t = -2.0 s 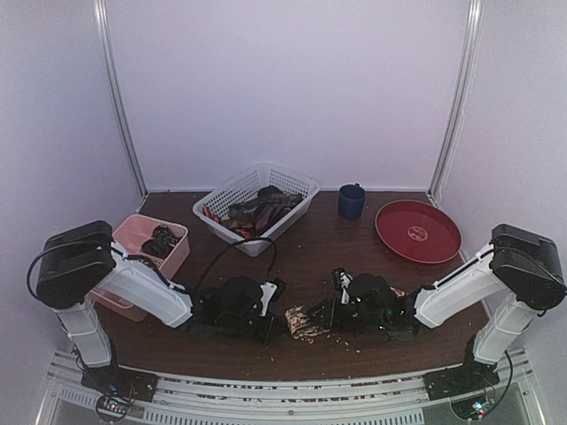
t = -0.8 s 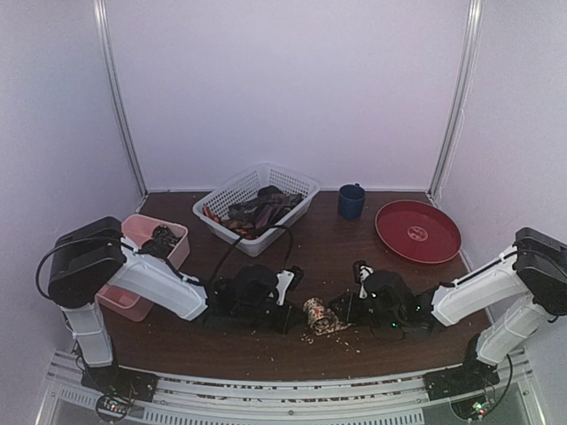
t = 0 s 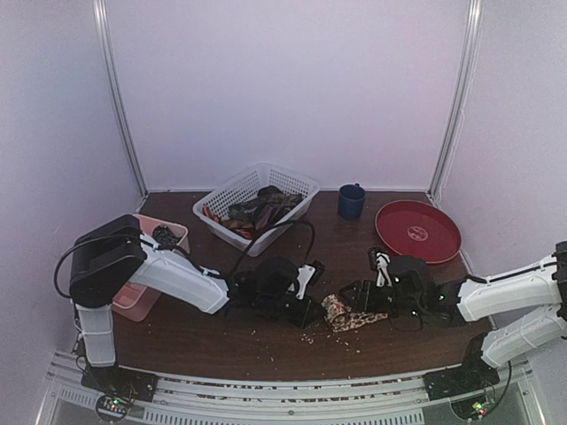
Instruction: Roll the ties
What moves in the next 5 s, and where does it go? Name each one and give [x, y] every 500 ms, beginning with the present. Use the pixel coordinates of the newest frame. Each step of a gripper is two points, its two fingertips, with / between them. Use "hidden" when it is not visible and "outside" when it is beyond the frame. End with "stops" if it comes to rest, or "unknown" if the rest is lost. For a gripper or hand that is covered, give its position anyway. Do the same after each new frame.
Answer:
leopard-patterned tie: [347, 315] [353, 315] [355, 314] [354, 314] [353, 315] [352, 316] [352, 317] [352, 319] [349, 320] [340, 323] [339, 323]
left gripper: [326, 309]/[325, 313] [337, 304]/[337, 308] [345, 303]/[344, 308] [344, 306]/[341, 316] [344, 310]/[343, 324] [344, 315]/[347, 328] [344, 318]/[349, 330] [343, 319]/[347, 330] [337, 321]/[340, 331] [323, 325]/[326, 334] [324, 325]/[327, 334]
right gripper: [338, 291]/[344, 301] [341, 293]/[347, 303] [345, 295]/[351, 305] [349, 298]/[354, 306] [349, 300]/[355, 308] [349, 301]/[355, 309] [349, 301]/[355, 309] [350, 303]/[356, 311] [348, 305]/[353, 313] [339, 309]/[345, 316] [338, 309]/[344, 316]

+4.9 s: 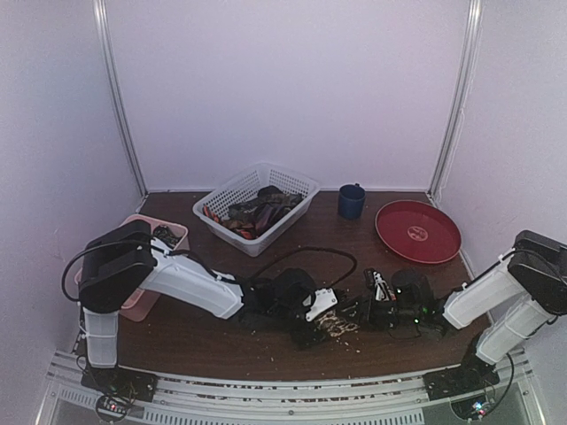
leopard-patterned tie: [339, 323] [339, 324] [335, 327] [331, 329] [322, 330] [321, 330] [321, 330] [324, 331] [329, 331] [335, 330] [343, 330]
left gripper: [322, 326]/[324, 335] [332, 323]/[337, 332] [319, 322]/[322, 331] [305, 321]/[307, 330] [279, 324]/[278, 329] [281, 324]/[280, 329] [291, 323]/[290, 328] [298, 322]/[297, 326] [305, 319]/[304, 323] [313, 316]/[312, 321] [323, 313]/[321, 318]
right gripper: [338, 309]/[344, 316] [338, 309]/[344, 316] [330, 313]/[335, 321] [321, 318]/[326, 326] [312, 321]/[317, 329] [312, 321]/[317, 329] [314, 321]/[318, 329] [320, 321]/[324, 329] [330, 320]/[335, 328] [342, 315]/[347, 324] [341, 307]/[347, 317]

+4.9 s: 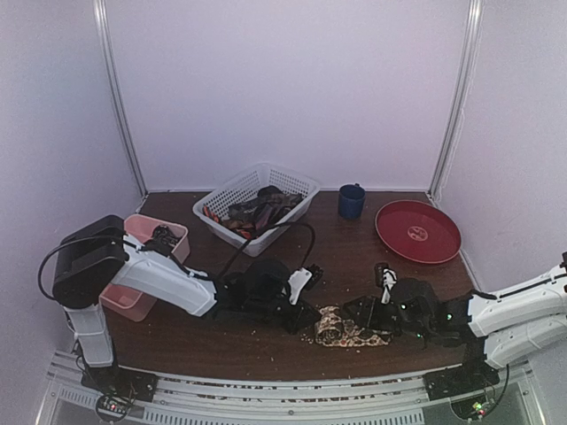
leopard-patterned tie: [343, 330] [343, 331] [343, 332] [328, 334] [317, 336] [320, 336] [324, 335] [328, 334] [329, 333] [330, 333] [336, 333]
left gripper: [322, 313]/[320, 318] [329, 313]/[327, 318] [323, 311]/[322, 315] [291, 318]/[290, 322] [277, 327]/[276, 330] [298, 331]/[297, 335] [307, 328]/[306, 333] [314, 325]/[312, 329] [316, 324]/[314, 328] stops
right gripper: [342, 305]/[348, 316] [338, 312]/[344, 322] [344, 318]/[348, 327] [327, 322]/[332, 330] [316, 325]/[321, 333] [322, 327]/[327, 334] [328, 326]/[332, 333] [332, 324]/[336, 333] [327, 323]/[332, 332] [324, 323]/[329, 332] [336, 323]/[341, 332]

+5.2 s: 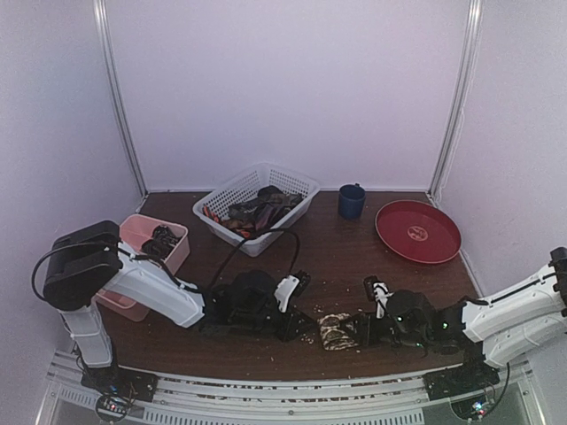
leopard-patterned tie: [338, 332] [334, 334] [302, 340] [301, 341] [304, 342] [304, 342] [305, 342] [309, 339] [314, 337] stops
left gripper: [317, 322]/[316, 327] [315, 318]/[315, 321] [268, 324]/[267, 327] [276, 338]/[275, 342] [285, 338]/[283, 342] [286, 337]/[284, 342] [286, 333]/[284, 337] [288, 331]/[287, 335] [299, 326]/[298, 331] [303, 330]/[299, 339] [312, 330]/[305, 341]
right gripper: [339, 322]/[344, 330] [334, 324]/[338, 332] [301, 329]/[306, 336] [300, 329]/[306, 336] [302, 321]/[308, 329] [297, 332]/[303, 343] [299, 333]/[304, 343] [311, 330]/[315, 338] [317, 328]/[322, 336] [320, 327]/[325, 335] [325, 327]/[330, 335]

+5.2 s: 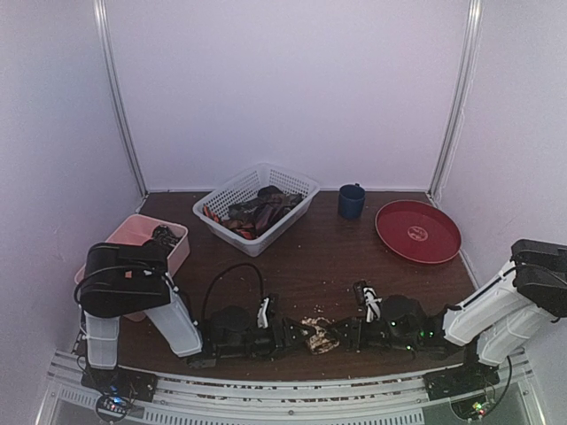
leopard-patterned tie: [319, 336] [320, 336] [321, 336] [321, 335] [319, 335] [318, 333] [315, 333] [318, 330] [330, 320] [333, 325] [328, 322]
left gripper: [315, 330]/[307, 342] [317, 328]/[307, 342] [319, 331]/[307, 342] [319, 329]/[306, 341] [317, 330]/[305, 341] [318, 329]/[305, 340] [318, 330]/[305, 341] [322, 330]/[309, 337] [335, 323]/[322, 325] [342, 315]/[331, 323] [338, 314]/[327, 321]
right gripper: [326, 328]/[331, 336] [328, 326]/[333, 335] [330, 322]/[334, 332] [331, 309]/[336, 318] [339, 329]/[343, 336] [329, 342]/[332, 349] [321, 342]/[325, 349] [329, 331]/[333, 338] [351, 303]/[355, 309] [356, 293]/[360, 299] [355, 292]/[359, 298]

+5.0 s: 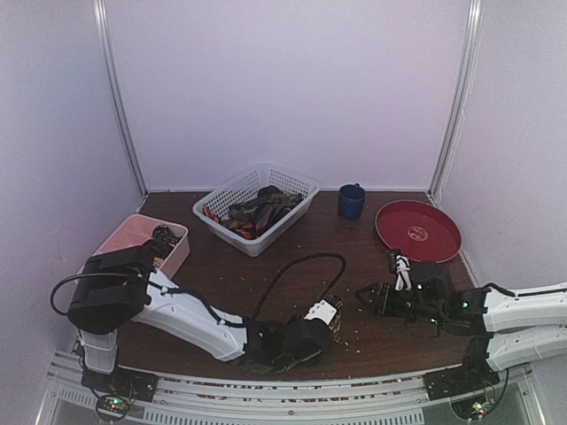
left gripper: [338, 314]/[327, 321] [338, 314]/[327, 321] [333, 323]/[326, 315] [331, 323]/[325, 312] [334, 324]/[328, 314] [338, 326]/[331, 316] [313, 302]/[306, 295] [278, 271]/[271, 265] [244, 240]/[237, 234] [202, 244]/[193, 245] [160, 252]/[149, 259]
right gripper: [355, 292]/[359, 298] [344, 303]/[347, 309] [342, 306]/[346, 313] [341, 306]/[344, 313] [344, 302]/[348, 308] [347, 298]/[351, 304] [352, 296]/[356, 302] [357, 295]/[361, 301] stops

